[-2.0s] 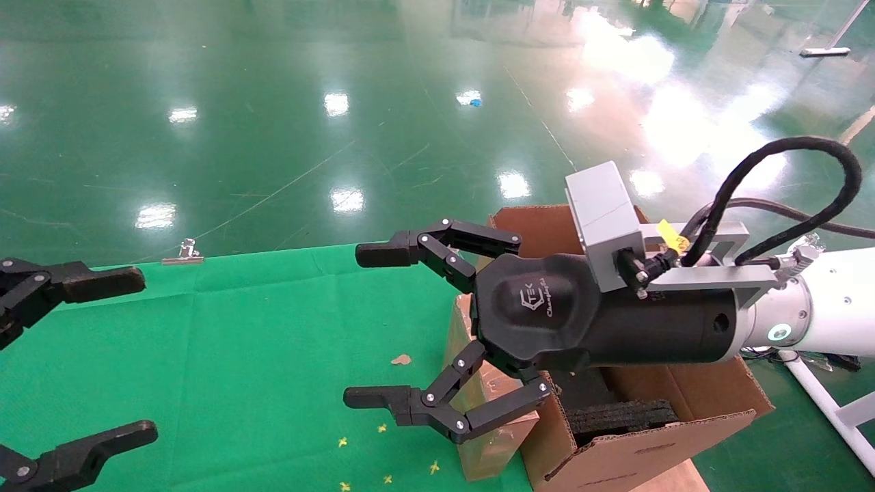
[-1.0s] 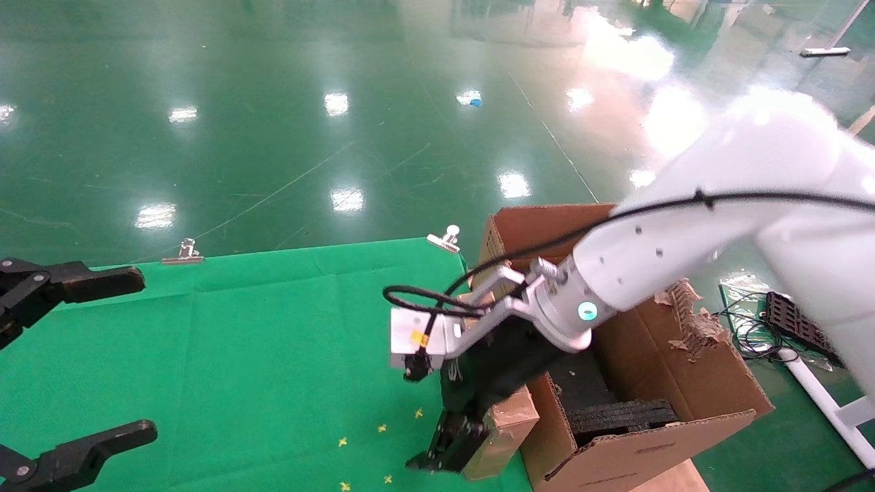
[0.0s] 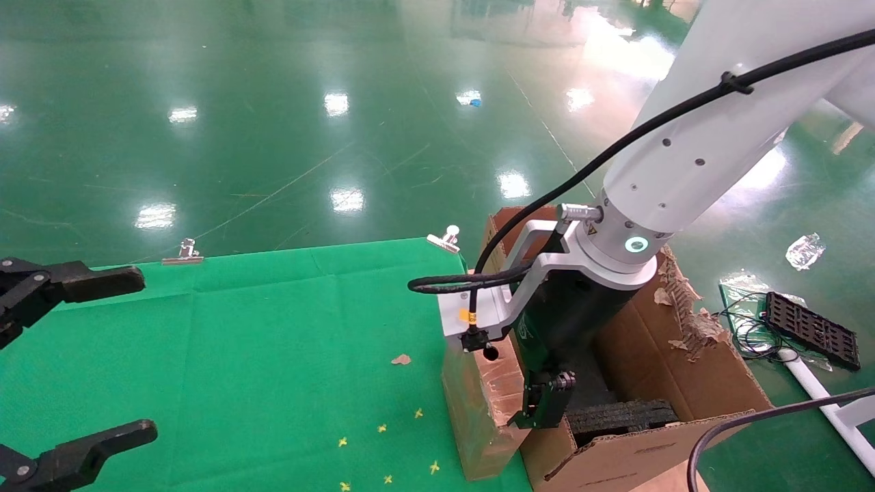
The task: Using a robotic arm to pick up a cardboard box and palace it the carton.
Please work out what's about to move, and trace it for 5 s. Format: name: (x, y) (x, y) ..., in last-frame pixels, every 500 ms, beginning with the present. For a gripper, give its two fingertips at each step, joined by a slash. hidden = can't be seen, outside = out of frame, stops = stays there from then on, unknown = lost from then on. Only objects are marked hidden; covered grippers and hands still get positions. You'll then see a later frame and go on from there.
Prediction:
small brown cardboard box: (488, 385) (488, 385) (488, 385) (488, 385) (488, 385) (490, 384) (490, 265) (564, 207) (662, 239) (655, 274) (648, 308)
robot's left gripper: outside/(31, 346) outside/(31, 346) outside/(31, 346) outside/(31, 346) outside/(34, 347) (58, 470)/(52, 359) (74, 431)/(70, 383) (76, 412)/(75, 399) (76, 414)/(75, 397) (71, 441)/(66, 376) (52, 480)/(46, 354)
robot's right gripper: (508, 421)/(490, 354) (486, 387)/(493, 328) (470, 364)/(507, 330) (464, 391)/(505, 360) (469, 408)/(508, 379) (478, 405)/(503, 386) (474, 298)/(485, 291) (592, 189)/(600, 185) (657, 264)/(666, 263) (672, 310)/(681, 309) (668, 332)/(677, 331)

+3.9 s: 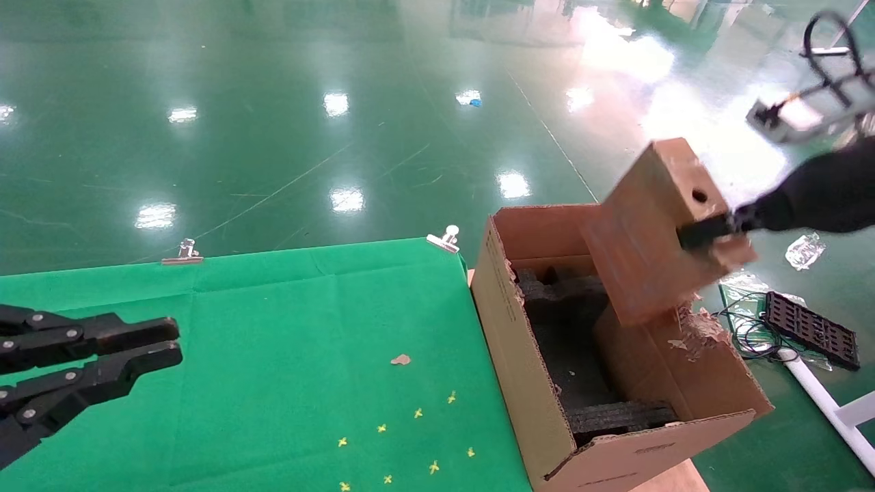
small brown cardboard box: (663, 232) (656, 267) (649, 302) (643, 336) (637, 337) (626, 344) (613, 357) stops
robot's left gripper: (76, 412)/(75, 399) (73, 434)/(69, 381) (56, 472)/(51, 358) outside/(34, 347) stops
robot's right gripper: (653, 248)/(662, 246) (670, 305)/(679, 304) (671, 328)/(680, 327) (650, 348)/(658, 347) (640, 351)/(648, 349) (639, 351)/(653, 348) (629, 345)/(657, 339) (626, 282)/(664, 271) (636, 208)/(678, 191) (583, 222)/(619, 201) (480, 266)/(506, 234)

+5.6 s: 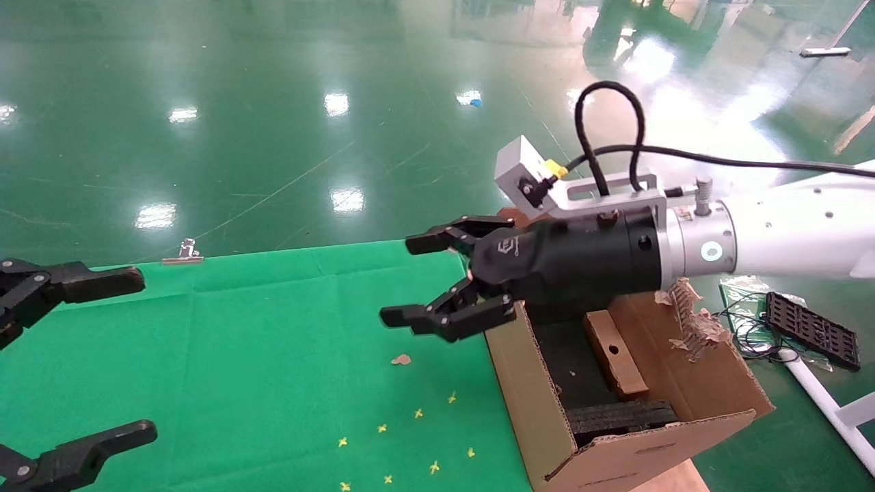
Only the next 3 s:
robot's right gripper: (396, 318)/(413, 263) (365, 371)/(373, 280) (366, 407)/(369, 290) (365, 401)/(369, 288) stops

